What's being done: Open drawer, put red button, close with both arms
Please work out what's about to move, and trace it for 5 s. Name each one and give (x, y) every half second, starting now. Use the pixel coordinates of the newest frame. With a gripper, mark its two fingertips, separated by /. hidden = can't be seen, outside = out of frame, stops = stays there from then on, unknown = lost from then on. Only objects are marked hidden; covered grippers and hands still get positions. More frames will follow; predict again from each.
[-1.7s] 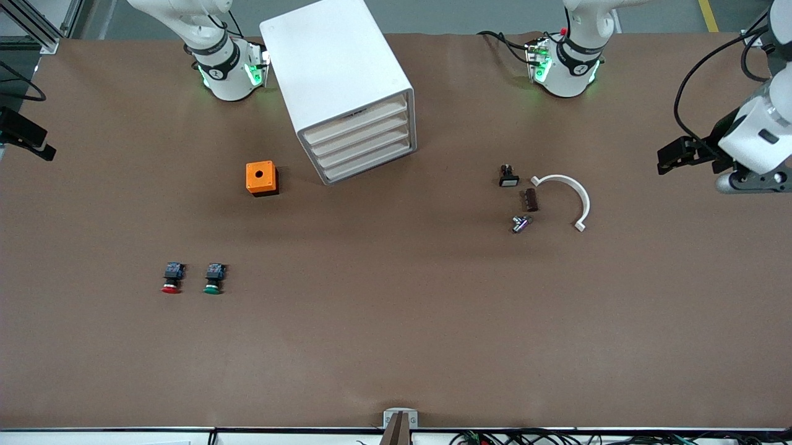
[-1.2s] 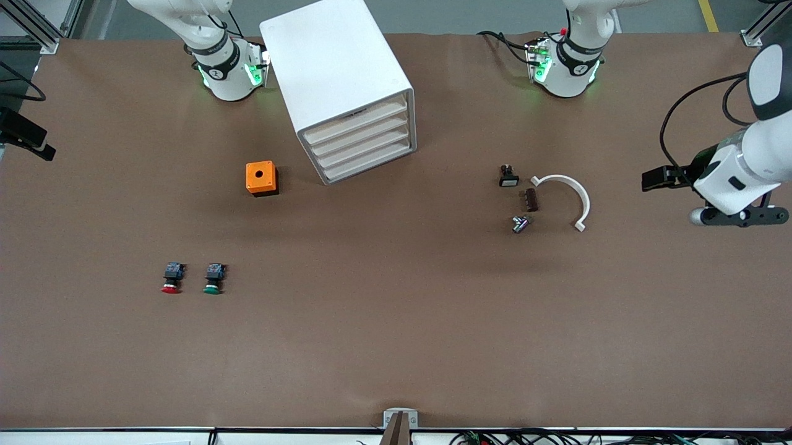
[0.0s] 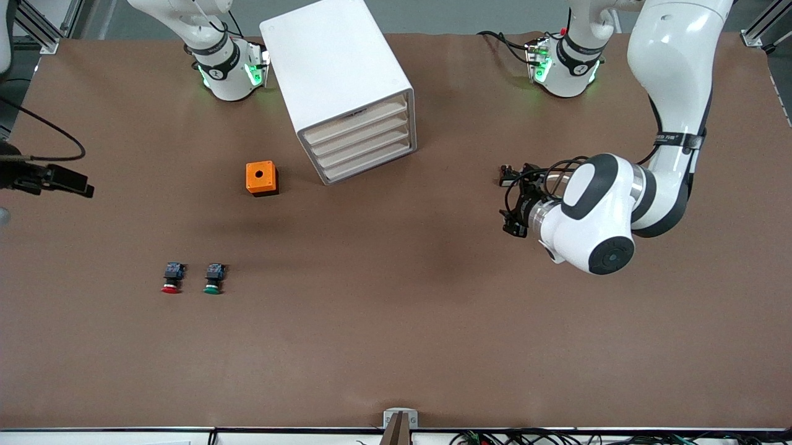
red push button: (172, 277) (172, 277) (172, 277) (172, 277) (172, 277) (172, 277) (172, 277) (172, 277) (168, 274) (155, 264) (176, 235)
white cabinet drawer: (348, 106) (348, 106) (348, 106) (348, 106) (348, 106) (348, 106) (350, 110) (362, 133) (376, 159) stops
robot's left gripper: (502, 208)/(514, 172) (486, 199)/(494, 166) (447, 177)/(447, 148) (408, 153)/(405, 134) (384, 147)/(381, 132) (375, 136)/(371, 121) (371, 126)/(370, 124) (390, 157)/(389, 155) (408, 188)/(407, 183) (440, 226)/(434, 202) (499, 259)/(492, 229)
robot's right gripper: (46, 190)/(93, 192) (74, 217)/(118, 219) (104, 252)/(142, 255) (122, 270)/(157, 273) (141, 269)/(174, 272) (153, 270)/(184, 273) (154, 270)/(185, 273) (158, 270)/(187, 272) (168, 271)/(182, 272) (155, 263)/(170, 264) (166, 223)/(182, 227)

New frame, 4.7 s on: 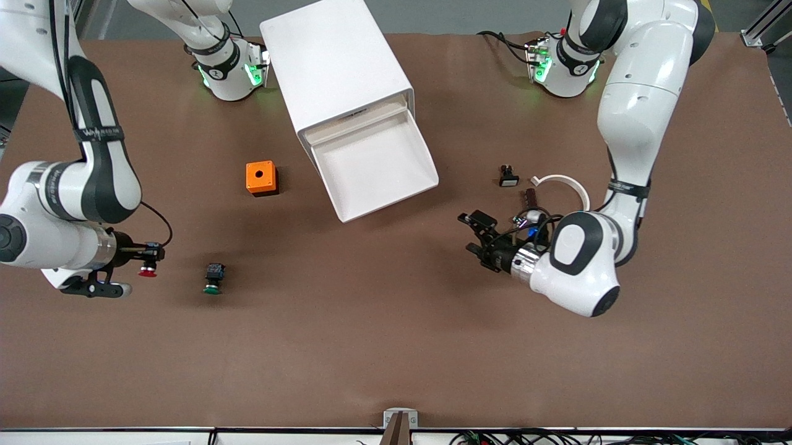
red push button: (150, 260) (206, 220) (285, 191) (345, 181) (367, 182) (375, 180) (375, 180) (375, 179) (370, 167) hidden hidden
white cabinet drawer: (374, 163) (374, 163) (374, 163) (374, 163) (374, 163) (374, 163) (374, 163) (373, 163) (368, 152) (353, 119) (348, 108)
robot's left gripper: (468, 243)/(460, 217) (516, 268)/(511, 233) (557, 278)/(564, 238) (552, 282)/(573, 250) (482, 269)/(510, 246) (457, 263)/(487, 246) (434, 251)/(464, 234) (415, 237)/(445, 220) (386, 206)/(416, 192) (356, 166)/(386, 155) (345, 150)/(375, 138)
robot's right gripper: (148, 251)/(163, 252) (196, 203)/(212, 209) (284, 168)/(297, 179) (347, 167)/(357, 180) (372, 167)/(380, 181) (378, 164)/(385, 177) (376, 163)/(386, 181) (348, 143)/(366, 177) (244, 135)/(277, 166) (126, 150)/(168, 162) (89, 169)/(133, 170)

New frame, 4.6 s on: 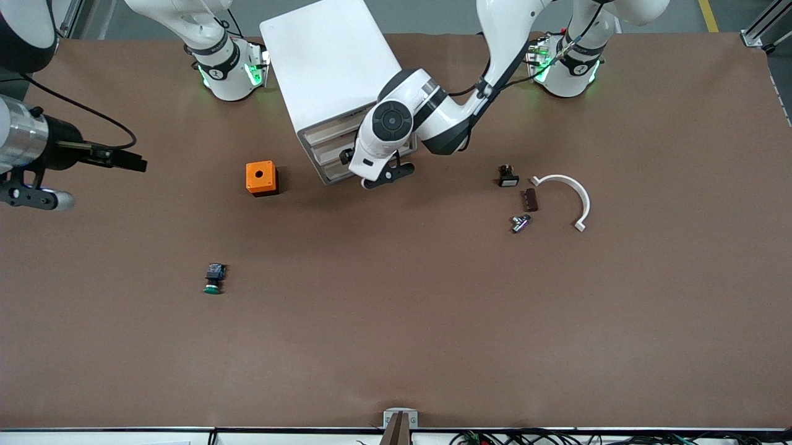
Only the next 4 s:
robot's left gripper: (350, 158)/(381, 146) (346, 154)/(376, 141) (425, 240)/(455, 222) (547, 262)/(579, 237) (656, 228)/(696, 206) (713, 171)/(764, 156) (711, 127)/(766, 121) (671, 139)/(724, 138) (675, 142)/(728, 140)
robot's right gripper: (102, 158)/(145, 165) (82, 168)/(126, 168) (57, 163)/(106, 162) (41, 162)/(91, 161) (36, 162)/(87, 160) stops

